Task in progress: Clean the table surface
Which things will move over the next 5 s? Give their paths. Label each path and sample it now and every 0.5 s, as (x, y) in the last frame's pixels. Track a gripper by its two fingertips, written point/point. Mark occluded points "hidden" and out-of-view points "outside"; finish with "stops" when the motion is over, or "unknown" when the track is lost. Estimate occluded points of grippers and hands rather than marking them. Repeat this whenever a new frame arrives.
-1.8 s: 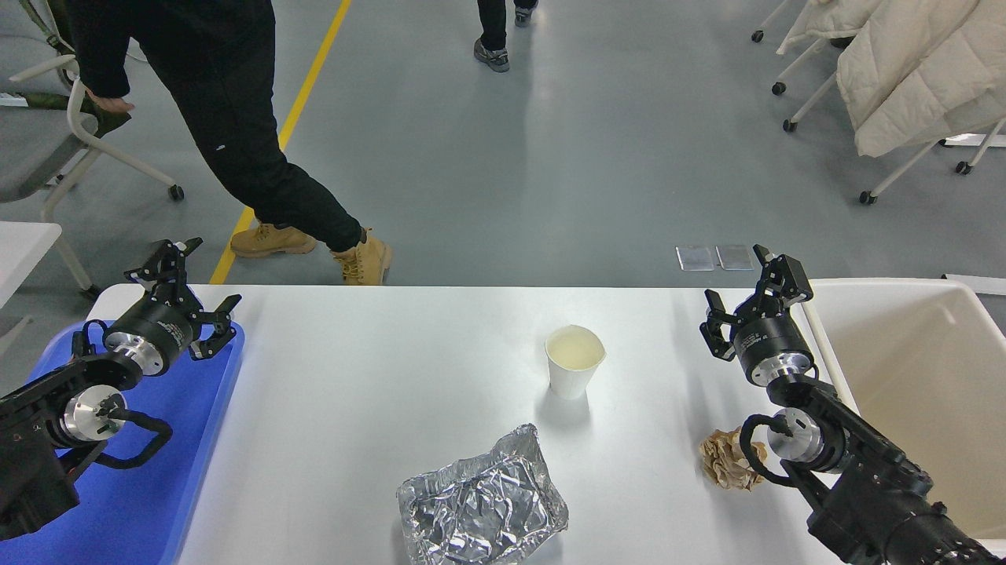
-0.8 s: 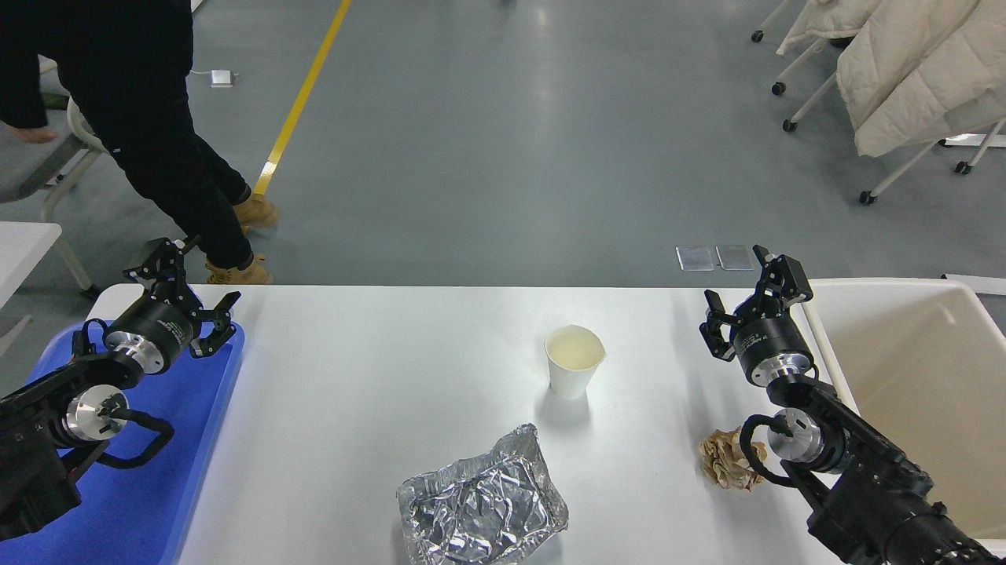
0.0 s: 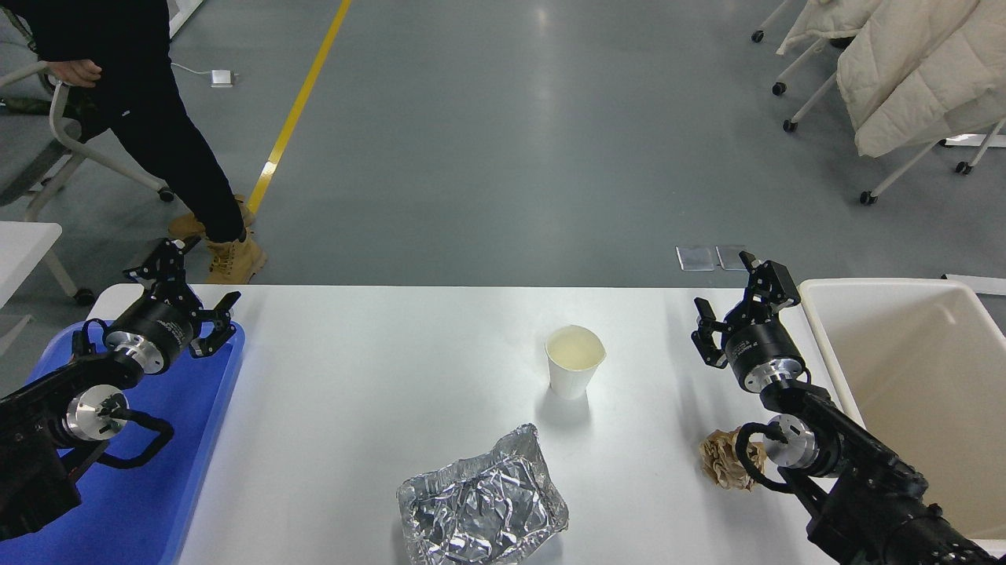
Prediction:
robot's right gripper: (745, 250)/(703, 292) (705, 266)/(691, 315) (647, 258)/(670, 299) (606, 330)/(653, 361) (547, 345)/(597, 374) (557, 344)/(609, 370) (569, 352)/(619, 375) (585, 359)/(628, 379) (601, 369)/(601, 369) (588, 363)/(588, 363) (569, 367)/(569, 367)

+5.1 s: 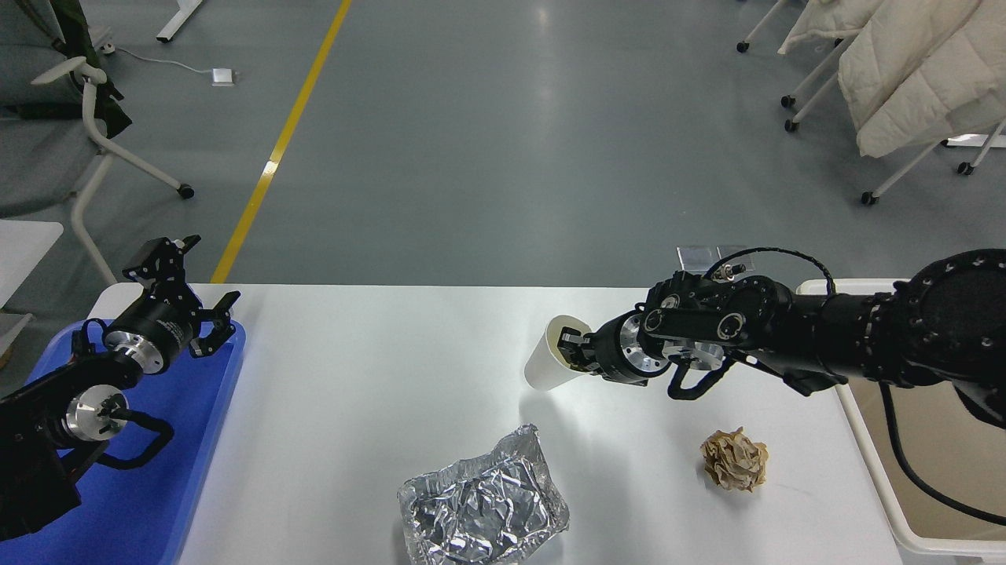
white paper cup: (556, 353) (589, 302) (628, 237) (688, 226) (808, 236) (927, 295) (957, 343) (954, 368) (949, 380) hidden hidden
robot's right gripper: (572, 365)/(572, 365) (603, 318)/(603, 318) (642, 253)/(642, 253) (676, 246)/(676, 246) (837, 251)/(837, 251) (957, 322)/(957, 322) (971, 369)/(971, 369) (953, 391)/(953, 391) (951, 367)/(983, 427) (957, 353)/(987, 413) (950, 344)/(977, 405)

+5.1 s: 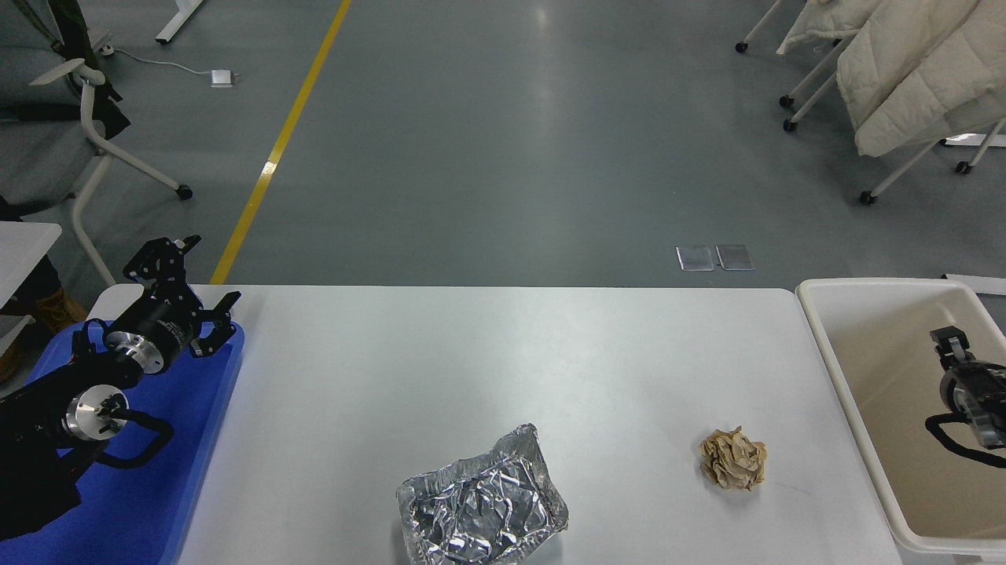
robot's right gripper: (942, 343)/(969, 404) (941, 291)/(953, 352) (878, 235)/(861, 295) (814, 196)/(769, 250) (790, 192)/(728, 232) (768, 215)/(711, 254) (738, 234)/(695, 277) (729, 242)/(687, 285) (730, 242)/(684, 283) (720, 247)/(678, 291) (715, 240)/(702, 291)

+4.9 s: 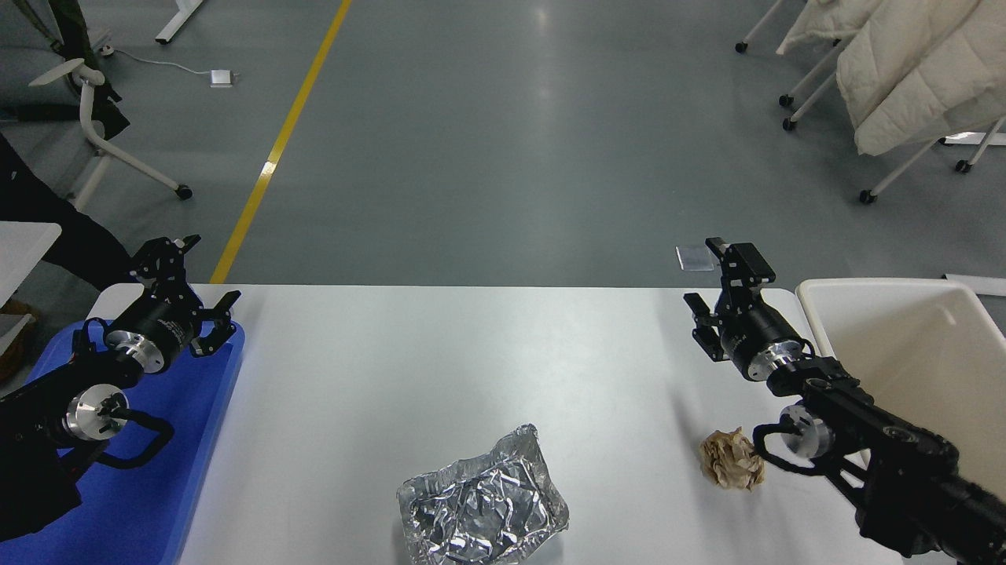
robot's right gripper: (713, 237)/(694, 287) (732, 245)/(730, 296) (728, 241)/(726, 293) (737, 267)/(740, 319) (772, 341)/(788, 395) (767, 389)/(792, 449) (730, 423)/(770, 484) (612, 427)/(651, 488) (562, 463)/(610, 502) (535, 470)/(587, 487) (519, 476)/(571, 475)

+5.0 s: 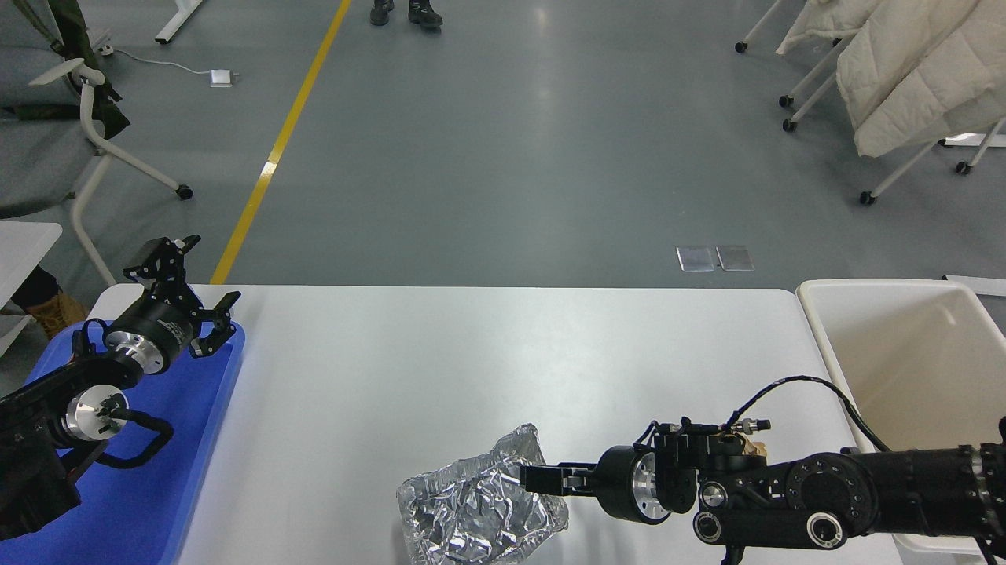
crumpled aluminium foil tray: (483, 502) (483, 502) (483, 502) (483, 502) (484, 506) (484, 499) (515, 468) (570, 409) (627, 345) (682, 310) (775, 280)
robot's right gripper: (518, 476)/(570, 475) (502, 479)/(551, 469) (508, 482)/(553, 468) (515, 491)/(548, 478) (530, 485)/(530, 485) (532, 480)/(532, 480) (567, 440)/(567, 440) (621, 393)/(621, 393) (681, 330)/(681, 330) (734, 299)/(734, 299) (833, 279)/(833, 279)

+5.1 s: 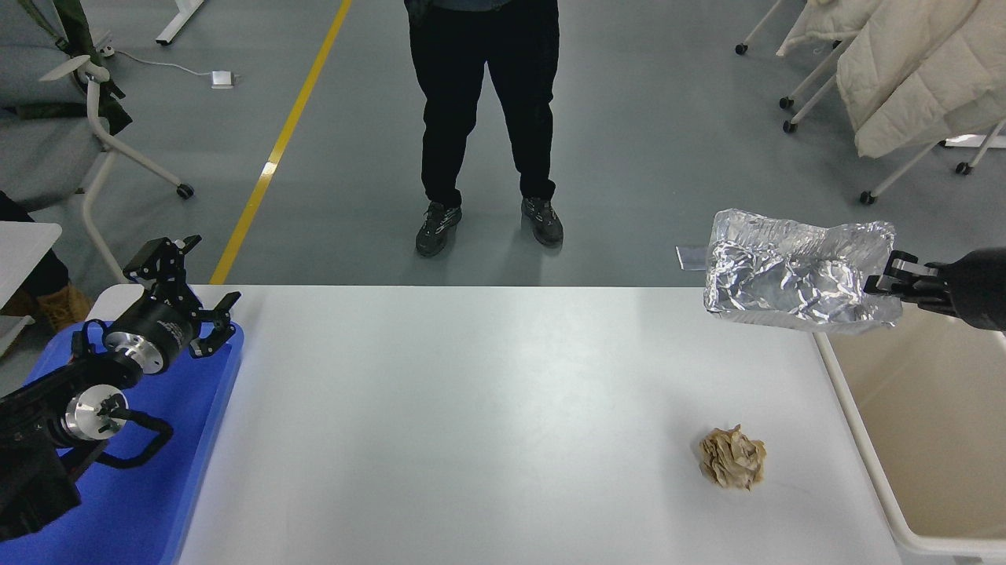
crumpled aluminium foil tray: (800, 273) (876, 287) (920, 309) (942, 331) (933, 344) (929, 348) hidden hidden hidden hidden hidden
robot's right gripper: (862, 283)/(862, 283) (933, 311)/(933, 311) (1000, 347)/(1000, 347) outside (993, 393)/(993, 393) (981, 365)/outside (1000, 333)/outside (915, 269)/(908, 330) (800, 244)/(760, 295) (776, 245)/(720, 282) (753, 233)/(698, 269)

